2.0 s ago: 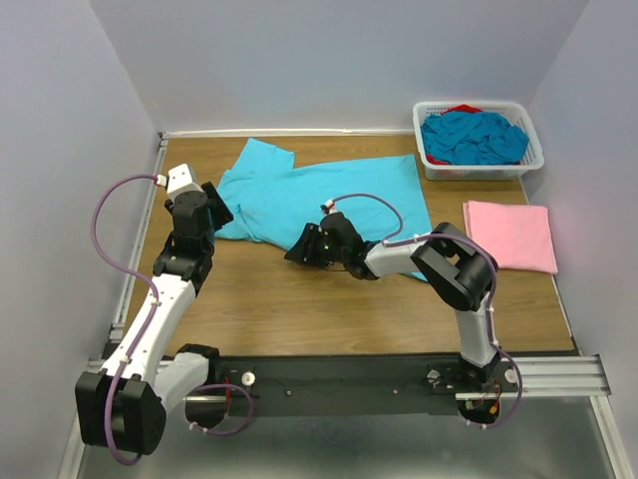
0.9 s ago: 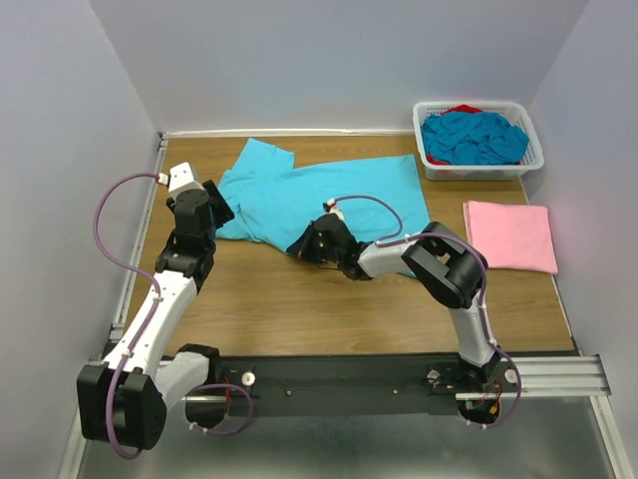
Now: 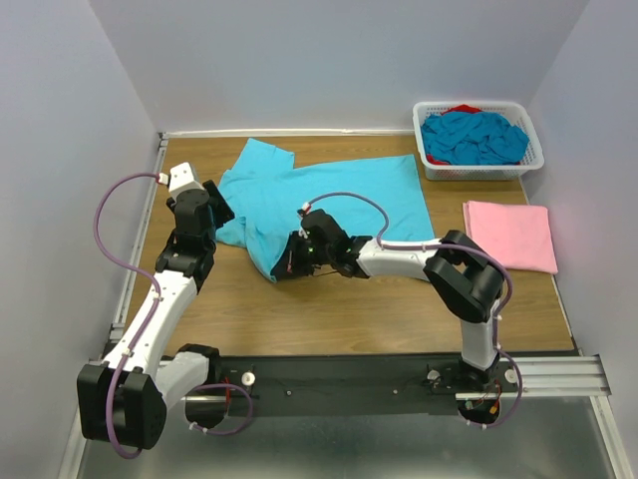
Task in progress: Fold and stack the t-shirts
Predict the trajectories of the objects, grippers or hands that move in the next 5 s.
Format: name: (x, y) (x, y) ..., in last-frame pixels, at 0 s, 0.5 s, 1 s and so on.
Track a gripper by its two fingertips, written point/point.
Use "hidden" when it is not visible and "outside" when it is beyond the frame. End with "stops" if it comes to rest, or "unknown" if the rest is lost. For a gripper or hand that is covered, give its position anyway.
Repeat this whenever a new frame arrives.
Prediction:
turquoise t-shirt: (324, 213) (320, 228) (320, 230) (320, 230) (319, 234) (313, 247) (313, 247) (313, 247) (313, 247) (312, 237) (312, 226)
robot's left gripper: (201, 207)/(222, 199) (200, 207)/(220, 198) (197, 209)/(217, 200) (174, 207)/(196, 195) (163, 204)/(186, 191) (166, 205)/(189, 192) (184, 216)/(206, 204) (207, 232)/(228, 223) (215, 246)/(234, 237) (216, 227)/(234, 219) (206, 203)/(223, 194)
robot's right gripper: (272, 273)/(272, 273) (259, 316)/(259, 316) (265, 337)/(274, 333) (246, 292)/(253, 284) (241, 312)/(246, 302) (254, 347)/(256, 334) (302, 283)/(311, 272) (383, 246)/(398, 244) (404, 247)/(419, 248) (401, 241)/(416, 243) (399, 215)/(413, 218)

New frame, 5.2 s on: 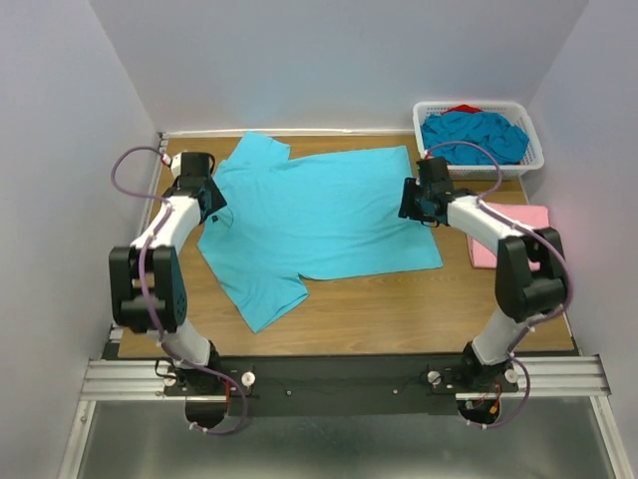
robot's left gripper: (197, 216)/(215, 206) (204, 274)/(218, 266) (210, 276)/(221, 270) (216, 281)/(226, 276) (213, 281)/(225, 274) (213, 282)/(221, 276) (216, 280)/(219, 277) stops
robot's right gripper: (400, 213)/(415, 216) (405, 245)/(419, 248) (406, 247)/(420, 250) (407, 247)/(421, 250) (408, 247)/(422, 250) (408, 247)/(422, 250) (409, 247)/(423, 250) (425, 256)/(440, 261) (434, 268)/(445, 272) (437, 264)/(446, 268) (439, 265)/(441, 266)

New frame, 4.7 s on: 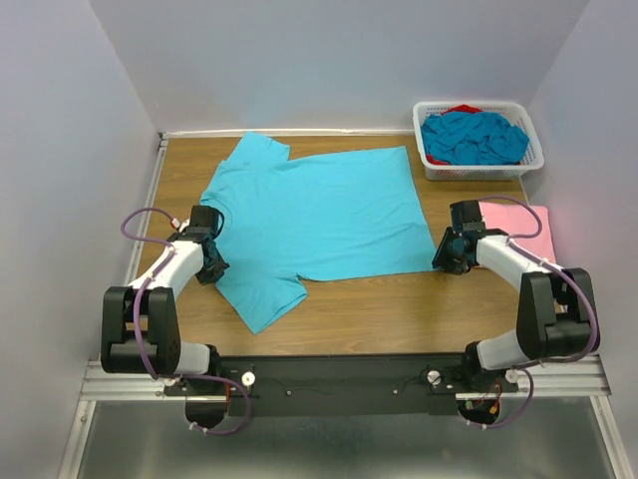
turquoise t-shirt: (312, 224) (313, 225) (315, 221) (313, 207) (312, 201) (310, 200) stops
robot's left gripper: (215, 279)/(215, 279) (214, 277)/(214, 277) (208, 262)/(208, 262) (210, 232)/(210, 232) (207, 215)/(207, 215) (204, 215)/(204, 215) (203, 216)/(203, 216) (200, 217)/(200, 217) (189, 219)/(206, 210) (219, 256)/(238, 250) (230, 262)/(238, 259)
robot's right gripper: (436, 265)/(444, 269) (443, 269)/(443, 269) (446, 246)/(446, 246) (440, 226)/(440, 226) (436, 219)/(436, 219) (431, 214)/(431, 214) (428, 207)/(428, 207) (423, 205)/(423, 205) (414, 198)/(427, 203) (407, 217)/(426, 222) (407, 232)/(427, 237)

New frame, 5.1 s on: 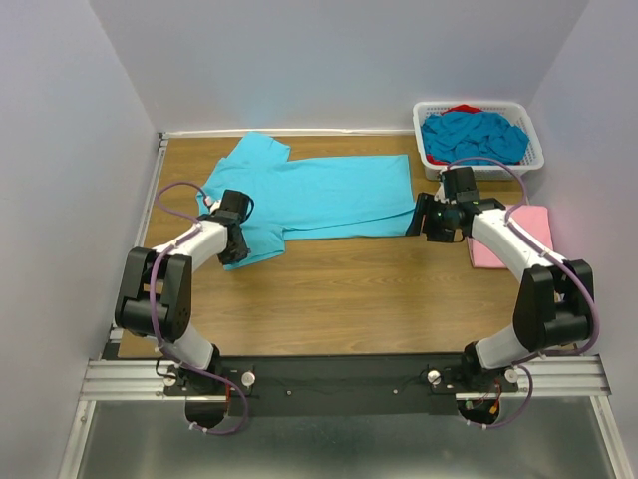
turquoise t-shirt: (306, 199) (307, 195) (307, 195) (307, 195) (307, 195) (307, 195) (305, 195) (303, 197) (310, 211) (314, 222) (314, 223)
robot's left gripper: (232, 261)/(237, 260) (237, 208)/(237, 208) (242, 173)/(242, 173) (224, 179)/(243, 172) (174, 228)/(194, 212) (184, 239)/(202, 222) (192, 234)/(195, 231) (190, 237)/(190, 237) (193, 254)/(193, 254) (180, 269)/(192, 252) (215, 228)/(229, 218)
robot's right gripper: (407, 233)/(427, 238) (407, 231)/(426, 236) (401, 223)/(420, 227) (397, 217)/(415, 221) (396, 224)/(411, 232) (405, 220)/(418, 233) (407, 225)/(417, 240) (412, 232)/(414, 235) (429, 249)/(429, 249) (436, 247)/(445, 257) (338, 214)/(352, 212)

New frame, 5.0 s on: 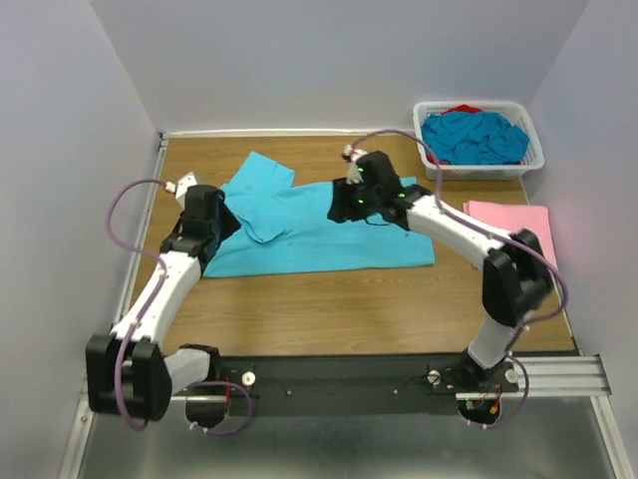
robot's left gripper: (218, 228)/(232, 219) (212, 260)/(221, 251) (210, 259)/(220, 250) (210, 262)/(220, 254) (216, 236)/(234, 219) (241, 226)/(255, 209) (244, 220)/(257, 204) (240, 221)/(254, 204) (243, 214)/(256, 198) (260, 195)/(272, 179) (253, 192)/(268, 177)
robot's right gripper: (329, 215)/(342, 212) (258, 240)/(269, 228) (267, 233)/(275, 224) (305, 195)/(316, 191) (324, 227)/(336, 225) (342, 248)/(353, 246) (346, 245)/(357, 243) (347, 245)/(357, 243) (349, 244)/(359, 243) (350, 243)/(360, 242) (351, 239)/(362, 238)

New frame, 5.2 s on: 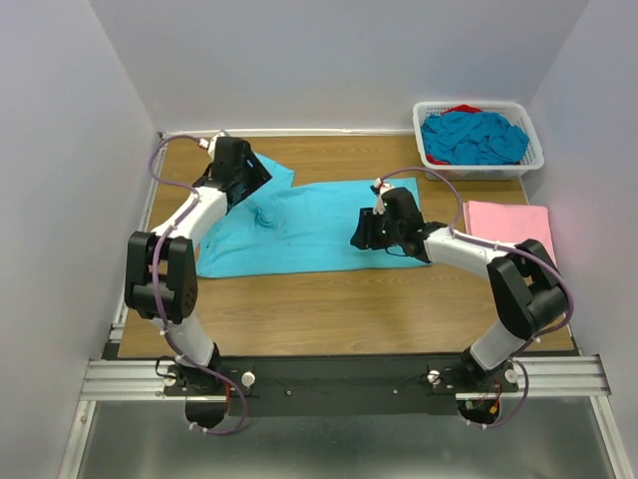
turquoise t-shirt: (314, 223) (314, 223) (314, 223) (314, 223) (314, 223) (314, 223) (314, 223) (314, 223) (320, 233) (326, 244) (326, 244)
robot's left gripper: (251, 189)/(268, 177) (267, 206)/(276, 204) (274, 204)/(281, 203) (275, 214)/(279, 213) (279, 213)/(279, 213) (287, 205)/(287, 205) (269, 193)/(291, 190) (221, 244)/(238, 239) (225, 265)/(242, 260) (234, 279)/(253, 272) (212, 213)/(230, 207)
robot's right gripper: (352, 241)/(363, 240) (353, 243)/(364, 242) (354, 244)/(365, 243) (354, 244)/(365, 243) (354, 245)/(365, 244) (355, 245)/(366, 244) (358, 246)/(369, 246) (378, 249)/(389, 250) (399, 270)/(411, 273) (413, 288)/(427, 293) (407, 218)/(419, 220)

